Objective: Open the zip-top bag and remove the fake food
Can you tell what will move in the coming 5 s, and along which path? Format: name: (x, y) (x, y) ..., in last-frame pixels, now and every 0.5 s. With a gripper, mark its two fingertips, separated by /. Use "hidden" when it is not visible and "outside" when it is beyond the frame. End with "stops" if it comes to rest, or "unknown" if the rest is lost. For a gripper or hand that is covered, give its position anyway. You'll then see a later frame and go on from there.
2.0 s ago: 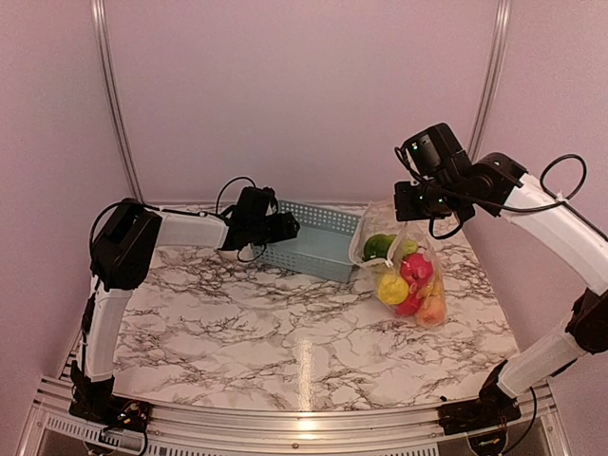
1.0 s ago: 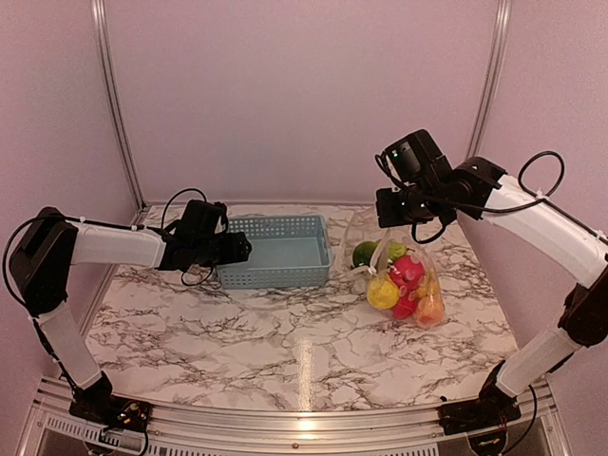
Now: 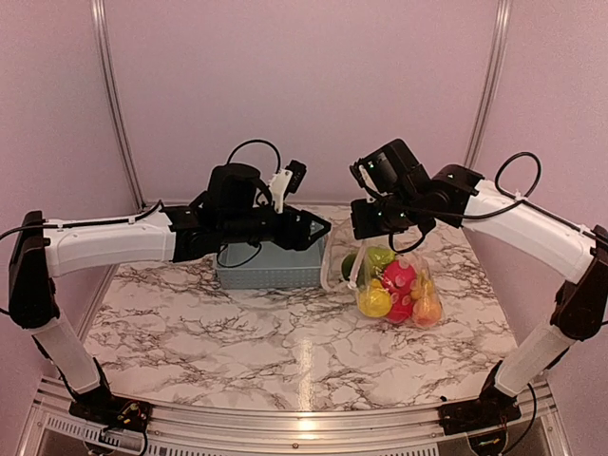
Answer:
dark green avocado: (355, 267) (355, 268) (358, 269) (359, 271) (359, 273) (357, 274) (353, 272) (355, 268) (349, 255) (314, 253) (280, 250)
robot's left gripper: (308, 219)/(329, 228) (348, 253)/(363, 259) (345, 255)/(369, 263) (346, 262)/(370, 271) (346, 267)/(369, 276) (348, 272)/(366, 279) (349, 266)/(366, 274) (351, 254)/(367, 261) (339, 235)/(355, 241) (288, 217)/(305, 219) (250, 228)/(267, 228)

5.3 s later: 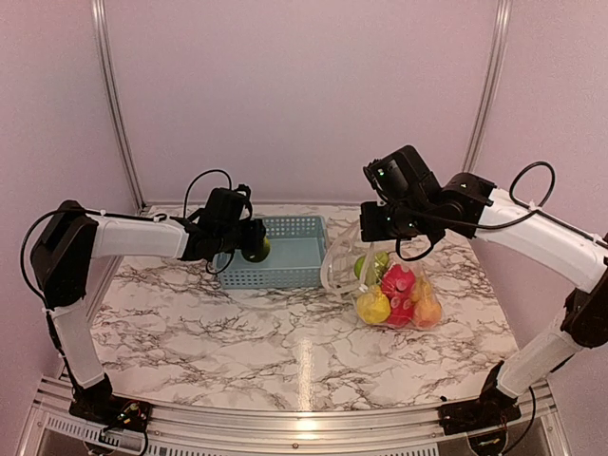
clear zip-top bag: (381, 277) (381, 277) (381, 277) (381, 277) (383, 277) (383, 279) (381, 292) (379, 304) (377, 311) (376, 314) (375, 315)
yellow pear: (373, 306) (373, 306) (373, 306) (374, 306) (375, 305) (374, 306) (370, 316) (368, 326) (365, 333) stops
red apple: (398, 281) (398, 281) (398, 281) (398, 281) (400, 281) (400, 281) (395, 287) (389, 294) (379, 301) (373, 304) (372, 305)
red tomato: (399, 312) (399, 312) (399, 312) (399, 312) (400, 311) (399, 311) (397, 315) (396, 320) (395, 324) stops
light green cabbage: (371, 267) (371, 267) (371, 267) (372, 267) (376, 266) (377, 267) (368, 276) (360, 285) (353, 291) (348, 295) (348, 298)
golden bread piece: (420, 289) (420, 289) (420, 289) (420, 289) (422, 289) (422, 289) (417, 291) (413, 292) (408, 296) hidden hidden
robot's left gripper: (244, 231)/(264, 231) (242, 226)/(266, 226) (249, 219)/(273, 219) (290, 231)/(314, 237) (332, 241)/(353, 257) (357, 257)/(372, 274) (344, 274)/(358, 292) (328, 290)/(341, 308) (331, 297)/(343, 315) (331, 307)/(344, 324) (332, 314)/(345, 331)
robot's right gripper: (366, 224)/(366, 224) (366, 224)/(366, 224) (366, 224)/(366, 224) (366, 224)/(366, 224) (365, 224)/(365, 224) (365, 224)/(365, 224) (363, 248)/(363, 248) (357, 264)/(357, 264) (343, 269)/(368, 263) (379, 299)/(386, 299) (375, 325)/(375, 325)

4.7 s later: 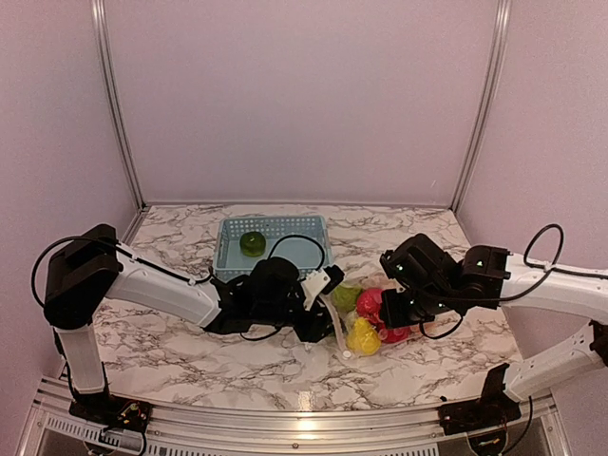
clear zip-top bag: (375, 314) (374, 315) (374, 316) (373, 317) (373, 317) (374, 317) (373, 317) (373, 317) (370, 313) (367, 314) (360, 318)
yellow pear: (363, 337) (363, 338) (356, 335) (349, 332) (342, 330) (342, 330) (339, 329) (325, 327) (319, 311) (308, 302) (282, 272)
robot's left gripper: (332, 309)/(344, 326) (333, 314)/(345, 331) (333, 320)/(345, 338) (336, 317)/(350, 338) (335, 319)/(350, 340) (336, 318)/(349, 337) (332, 317)/(346, 336) (325, 311)/(339, 329) (321, 296)/(336, 314) (306, 289)/(322, 306) (279, 261)/(299, 275)
robot's right gripper: (380, 314)/(382, 314) (375, 331)/(375, 331) (372, 337)/(375, 337) (357, 338)/(374, 335) (352, 338)/(374, 334) (354, 336)/(376, 333) (358, 326)/(381, 324) (360, 324)/(383, 322) (358, 303)/(382, 301) (360, 297)/(384, 296) (364, 291)/(388, 289)

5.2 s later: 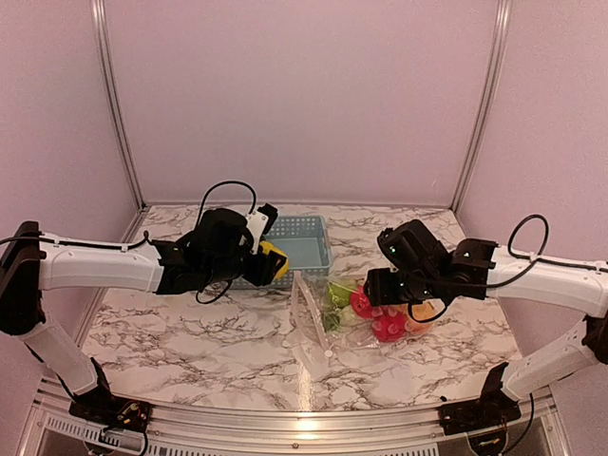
yellow pear: (272, 260) (254, 244) (246, 252) (238, 255) stops
red apple: (366, 302) (366, 302) (367, 302) (367, 302) (367, 302) (367, 302) (365, 303) (362, 315) (358, 332) (357, 333) (351, 334)
robot's left gripper: (264, 249)/(284, 260) (241, 235)/(263, 240) (239, 240)/(261, 246) (234, 240)/(262, 247) (229, 247)/(258, 257) (254, 281)/(280, 298) (280, 295)/(302, 316) (295, 308)/(315, 330) (301, 316)/(320, 339) (308, 318)/(325, 341) (312, 320)/(327, 345)
robot's right gripper: (365, 289)/(390, 287) (367, 282)/(392, 281) (370, 278)/(395, 278) (366, 282)/(393, 281) (366, 283)/(392, 282) (372, 281)/(394, 281) (374, 286)/(386, 287) (369, 290)/(382, 290) (368, 311)/(379, 309) (369, 309)/(376, 307) (370, 328)/(374, 327)

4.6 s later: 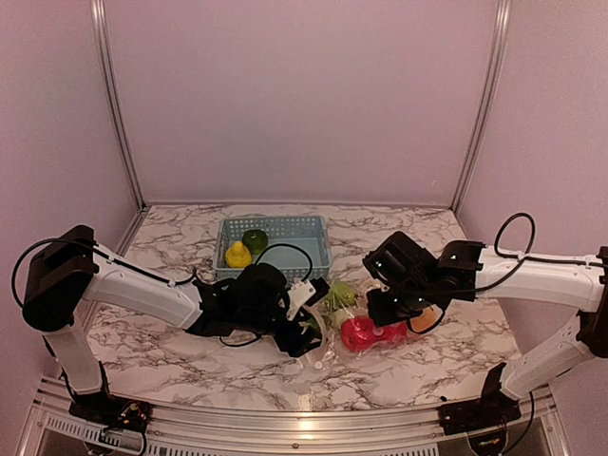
red apple: (358, 333) (348, 334) (337, 335) (329, 335) (326, 333) (317, 329) (308, 324) (299, 320) (275, 270) (264, 245) (265, 246)
robot's left gripper: (310, 318)/(326, 342) (312, 321)/(327, 346) (314, 324)/(328, 351) (313, 326)/(328, 355) (318, 322)/(333, 351) (317, 323)/(332, 348) (313, 313)/(328, 339) (295, 309)/(311, 335) (265, 282)/(288, 302) (250, 233)/(278, 242) (254, 239)/(280, 246)
robot's right gripper: (369, 315)/(374, 314) (370, 331)/(374, 330) (353, 335)/(370, 330) (349, 337)/(368, 330) (344, 337)/(364, 330) (340, 334)/(361, 327) (342, 326)/(364, 320) (344, 322)/(366, 316) (343, 315)/(366, 309) (344, 305)/(367, 300) (346, 301)/(369, 296)

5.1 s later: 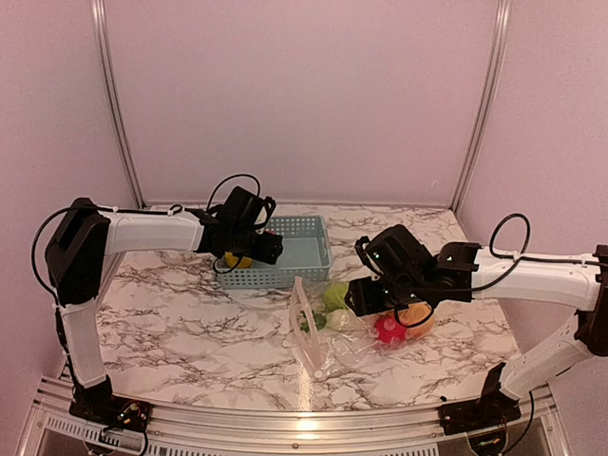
red apple: (265, 246) (260, 253) (257, 255) (261, 257) stops
robot's left gripper: (254, 242)/(280, 250) (250, 244)/(277, 252) (245, 243)/(277, 253) (238, 223)/(272, 233) (248, 275)/(279, 295) (268, 297)/(294, 321) (296, 297)/(316, 322) (311, 304)/(326, 327) (313, 318)/(322, 332) (319, 328)/(319, 328) (314, 323)/(314, 323)
robot's right gripper: (346, 300)/(369, 295) (347, 296)/(370, 292) (350, 289)/(373, 285) (353, 286)/(376, 283) (354, 287)/(373, 286) (356, 289)/(375, 288) (360, 288)/(379, 287) (363, 288)/(382, 287) (364, 288)/(383, 288) (363, 289)/(382, 288) (360, 296)/(378, 295)

